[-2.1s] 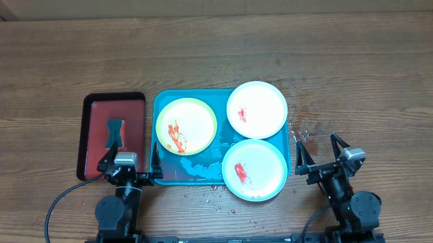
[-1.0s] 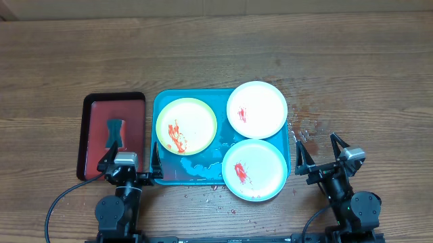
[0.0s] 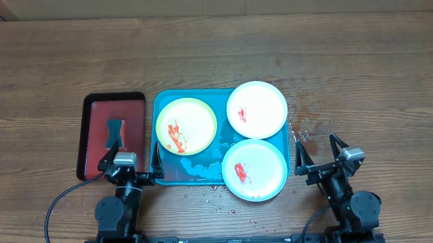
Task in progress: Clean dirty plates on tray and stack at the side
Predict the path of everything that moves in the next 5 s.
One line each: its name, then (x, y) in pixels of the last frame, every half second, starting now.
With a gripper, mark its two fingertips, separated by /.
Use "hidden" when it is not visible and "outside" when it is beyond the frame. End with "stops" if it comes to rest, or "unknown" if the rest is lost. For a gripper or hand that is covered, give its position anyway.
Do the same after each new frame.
robot's left gripper: (119, 141)/(155, 142) (110, 141)/(151, 144) (113, 130)/(154, 131) (128, 98)/(163, 94) (90, 114)/(126, 101) (82, 115)/(120, 103) (88, 120)/(119, 111) (111, 130)/(122, 128) (114, 140)/(126, 139) (106, 133)/(116, 132) (116, 136)/(117, 136)
robot's right gripper: (298, 143)/(330, 136) (300, 137)/(334, 126) (295, 112)/(329, 107) (276, 83)/(305, 83) (215, 111)/(229, 111) (213, 124)/(219, 124) (216, 124)/(216, 124) stops

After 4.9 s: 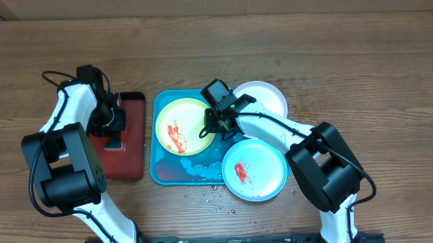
green and red sponge: (114, 136) (119, 133) (144, 134) (169, 134) (187, 134) (181, 131) (184, 127) (181, 123) (196, 134) (194, 112) (193, 134)
robot's left gripper: (113, 135)/(119, 135) (119, 130)/(120, 130) (162, 96)/(162, 96) (172, 123)/(173, 123) (199, 133)/(199, 133) (175, 118)/(175, 118) (180, 126)/(181, 126) (177, 117)/(177, 117) (200, 137)/(200, 137) (184, 111)/(184, 111) (195, 134)/(195, 134)

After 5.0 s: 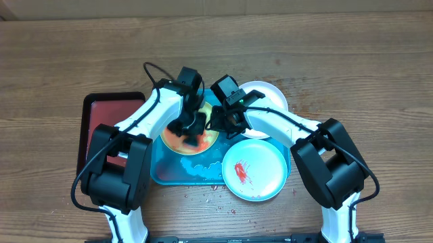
green and red sponge: (193, 134) (183, 122) (185, 129) (177, 111) (142, 101) (142, 90) (141, 90) (141, 91) (141, 93) (143, 95) (144, 98)
yellow plate: (190, 126) (190, 126) (189, 126) (191, 128) (194, 130) (190, 124) (187, 107) (188, 109) (222, 110) (308, 84) (324, 119)
robot's left gripper: (195, 134)/(195, 134) (174, 121)/(174, 121) (197, 134)/(197, 134) (162, 116)/(162, 116) (140, 88)/(140, 88) (139, 82)/(139, 82) (138, 82)/(139, 82) (138, 82)/(139, 82) (138, 84)/(139, 84) (141, 88)/(141, 88) (142, 91)/(143, 91)
robot's right gripper: (220, 127)/(220, 127) (220, 127)/(220, 127) (219, 127)/(219, 127) (219, 128)/(219, 128) (226, 128)/(226, 128) (223, 120)/(223, 120) (217, 111)/(217, 111) (216, 109)/(216, 109) (238, 109)/(238, 109) (342, 102)/(342, 102) (348, 143)/(348, 143)

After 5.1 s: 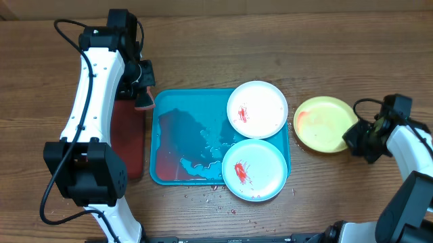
green and red sponge: (144, 98) (145, 100) (144, 104) (147, 106) (147, 106) (148, 105) (150, 104) (164, 109) (180, 131) (194, 148) (188, 149)
light blue plate: (254, 170) (254, 170) (254, 170) (253, 170) (230, 159) (197, 143) (194, 148) (194, 147) (192, 141) stops
robot's left gripper: (143, 91)/(143, 91) (145, 88)/(146, 88) (142, 94)/(142, 94) (145, 97)/(146, 97) (145, 97)/(146, 97) (146, 96)/(146, 96) (147, 95)/(147, 94) (163, 100)/(163, 100) (188, 126)/(188, 126) (191, 145)/(191, 145) (184, 144)/(184, 144)
robot's right gripper: (347, 146)/(347, 146) (336, 138)/(348, 149) (288, 159)/(301, 163) (281, 176)/(287, 177) (274, 179)/(274, 179) (228, 150)/(228, 150) (218, 146)/(228, 148) (223, 143)/(227, 144) (224, 144)/(224, 144) stops

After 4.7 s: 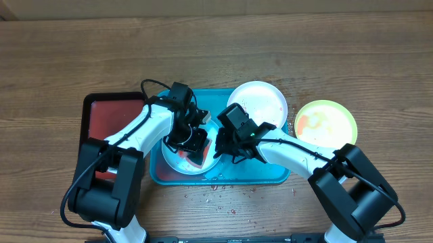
green and red sponge: (199, 154) (178, 144) (185, 126) (187, 130) (179, 146) (199, 135) (175, 149) (201, 138) (162, 132) (168, 111) (173, 115)
light blue plate: (192, 145) (192, 139) (196, 132) (192, 139) (191, 144) (191, 140) (191, 146) (191, 142) (191, 142) (206, 148) (218, 138)
robot's left gripper: (202, 150)/(202, 150) (164, 140)/(165, 140) (191, 120)/(191, 120) (182, 127)/(182, 127) (183, 147)/(183, 147) (195, 130)/(195, 130) (172, 147)/(173, 147) (202, 135)/(202, 135) (159, 127)/(159, 127) (167, 103)/(167, 103) (171, 107)/(171, 107)
robot's right gripper: (223, 144)/(223, 144) (222, 143)/(222, 143) (224, 142)/(224, 142) (223, 143)/(223, 143) (222, 145)/(222, 145) (222, 144)/(222, 144) (222, 145)/(222, 145) (222, 145)/(222, 145) (222, 146)/(222, 146) (236, 148)/(236, 148) (253, 139)/(254, 139)

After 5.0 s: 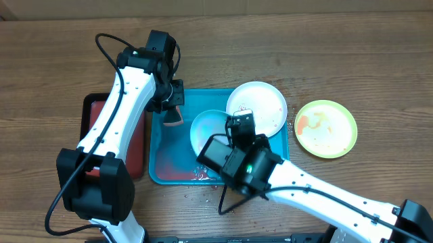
light blue plate: (218, 138) (221, 119) (222, 115) (232, 122) (307, 107) (325, 110) (326, 118) (327, 127) stops
white plate: (257, 110) (257, 110) (257, 110) (257, 110) (257, 110) (257, 111) (256, 113) (255, 114) (240, 122) (227, 126) (223, 124)
robot's right gripper: (253, 139)/(254, 139) (257, 125)/(257, 125) (258, 122)/(258, 122) (263, 131)/(263, 131) (340, 119)/(340, 119) (352, 141)/(359, 148) (306, 120)/(316, 126) (276, 131)/(280, 133) (255, 147)/(258, 148) (244, 130)/(258, 130) (242, 121)/(252, 120)

